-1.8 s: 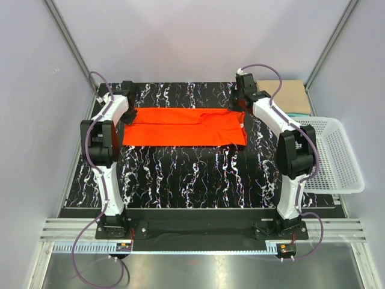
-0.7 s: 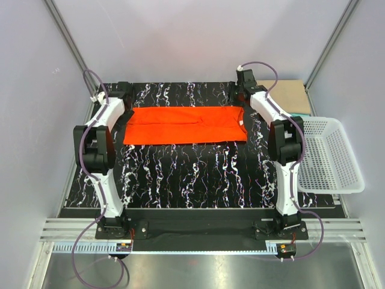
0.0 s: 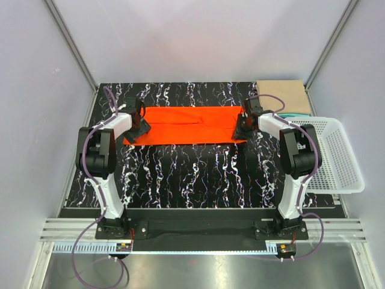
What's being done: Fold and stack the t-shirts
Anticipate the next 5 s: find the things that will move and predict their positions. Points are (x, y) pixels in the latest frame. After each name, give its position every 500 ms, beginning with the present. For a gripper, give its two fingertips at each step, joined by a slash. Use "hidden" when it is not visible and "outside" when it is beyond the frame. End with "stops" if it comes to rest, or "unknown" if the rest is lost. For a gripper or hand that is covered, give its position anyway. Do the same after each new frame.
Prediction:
orange t-shirt: (186, 125) (186, 128) (184, 132) (186, 128) (187, 127) (185, 130) (181, 135) (185, 131) stops
robot's left gripper: (135, 141)/(145, 133) (125, 148)/(136, 141) (119, 157)/(129, 147) (124, 148)/(137, 140) (145, 148)/(159, 143) (141, 164)/(154, 156) (146, 164)/(160, 156) (149, 154)/(164, 149) (143, 150)/(158, 145) (134, 151)/(147, 148) (131, 152)/(145, 149)
robot's right gripper: (233, 138)/(235, 139) (237, 137)/(241, 138) (242, 136)/(243, 136) (242, 120)/(243, 120) (233, 100)/(241, 102) (231, 113)/(240, 118) (233, 117)/(238, 122) (234, 106)/(234, 106) (234, 102)/(240, 109) (190, 148)/(198, 153) (180, 172)/(188, 177)

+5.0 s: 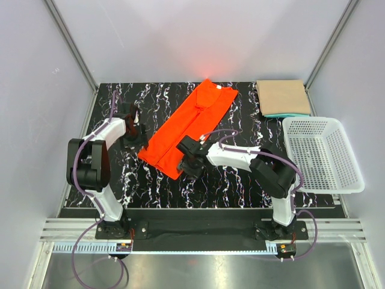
orange t-shirt: (188, 129) (188, 130) (194, 134) (204, 148) (205, 150) (205, 150) (206, 151) (206, 151) (206, 151) (206, 151) (208, 146)
robot's left gripper: (131, 152)/(145, 149) (132, 151)/(146, 148) (135, 153)/(149, 150) (161, 182)/(174, 181) (167, 189)/(177, 188) (172, 190)/(176, 189) (170, 192)/(178, 191) (168, 194)/(176, 193) (176, 195)/(176, 195) (177, 197)/(177, 197) (186, 183)/(186, 183)
robot's right gripper: (180, 172)/(188, 177) (176, 171)/(183, 175) (197, 182)/(197, 182) (220, 195)/(230, 196) (222, 202)/(232, 204) (224, 203)/(227, 204) (227, 204)/(227, 204) (226, 203)/(231, 204) (225, 203)/(228, 205) (229, 204)/(229, 204) (227, 193)/(227, 193)

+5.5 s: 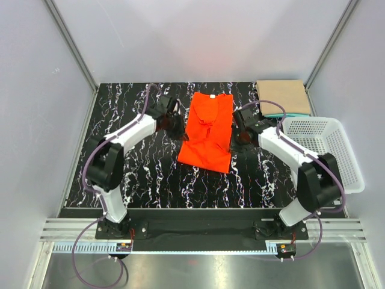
orange t-shirt: (208, 133) (208, 126) (208, 123) (208, 123) (208, 123) (207, 126) (204, 132) (201, 138) stops
robot's left gripper: (188, 139)/(188, 139) (189, 120)/(189, 120) (189, 115)/(190, 114) (172, 114)/(181, 110) (172, 145)/(182, 142) (180, 146)/(180, 146) (173, 169)/(180, 166) (180, 150)/(185, 148) (178, 128)/(186, 126) (174, 133)/(182, 132) (176, 136)/(182, 135)
robot's right gripper: (230, 152)/(230, 152) (231, 130)/(231, 130) (232, 124)/(232, 124) (229, 123)/(238, 125) (232, 139)/(241, 141) (233, 150)/(242, 152) (234, 155)/(242, 157) (225, 146)/(231, 147) (222, 135)/(229, 136) (222, 136)/(227, 137) (221, 136)/(224, 136)

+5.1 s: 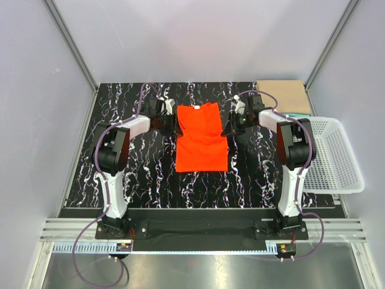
orange t-shirt: (200, 139) (200, 139) (200, 139) (200, 138) (200, 138) (199, 137) (196, 136) (195, 135) stops
robot's left gripper: (177, 135)/(182, 134) (177, 134)/(183, 133) (178, 133)/(183, 132) (179, 133)/(184, 132) (182, 133)/(182, 133) (178, 128)/(178, 128) (175, 129)/(175, 129) (173, 131)/(173, 131) (164, 130)/(171, 127) (176, 140)/(182, 139) (169, 146)/(178, 143)
robot's right gripper: (221, 136)/(223, 136) (221, 136)/(223, 136) (221, 136)/(222, 136) (221, 136)/(222, 136) (221, 135)/(221, 135) (218, 130)/(218, 130) (217, 132)/(217, 132) (216, 130)/(216, 130) (219, 125)/(224, 127) (218, 127)/(218, 127) (215, 128)/(218, 130)

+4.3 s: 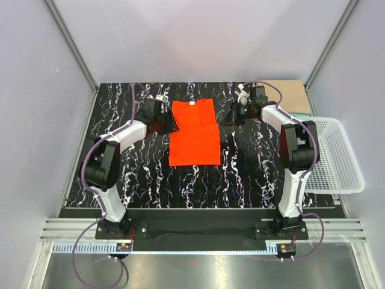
orange t-shirt: (194, 134) (194, 133) (194, 133) (194, 133) (194, 134) (194, 134) (194, 134) (194, 134) (195, 137) (197, 148) (198, 155)
robot's left gripper: (172, 131)/(178, 129) (172, 145)/(179, 143) (165, 145)/(175, 142) (164, 160)/(172, 157) (170, 161)/(171, 161) (168, 163)/(173, 160) (167, 165)/(174, 162) (166, 167)/(173, 165) (172, 170)/(172, 170) (168, 183)/(168, 183) (170, 182)/(170, 182)
robot's right gripper: (221, 124)/(221, 125) (216, 130)/(217, 131) (219, 130)/(227, 134) (216, 154)/(226, 158) (215, 159)/(221, 162) (216, 161)/(221, 163) (216, 161)/(221, 164) (218, 163)/(220, 164) (221, 167)/(221, 167) (224, 183)/(224, 183) (229, 182)/(229, 182)

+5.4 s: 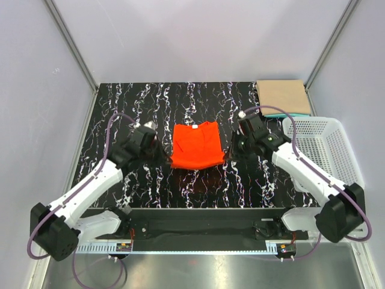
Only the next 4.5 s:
orange t-shirt: (197, 146) (196, 136) (194, 131) (193, 126) (191, 122) (190, 121) (189, 120) (187, 120) (186, 121) (184, 118)
robot's left gripper: (171, 161)/(171, 161) (170, 123)/(170, 123) (172, 104)/(172, 104) (162, 105)/(169, 100) (174, 101)/(181, 98) (174, 108)/(180, 104) (169, 105)/(177, 101) (165, 128)/(173, 123) (160, 123)/(169, 119) (159, 120)/(168, 116)
robot's right gripper: (224, 158)/(224, 158) (223, 125)/(223, 125) (216, 110)/(216, 110) (215, 107)/(223, 110) (216, 112)/(217, 112) (210, 108)/(212, 110) (216, 101)/(223, 108) (211, 109)/(219, 116) (208, 111)/(218, 116) (198, 108)/(209, 114)

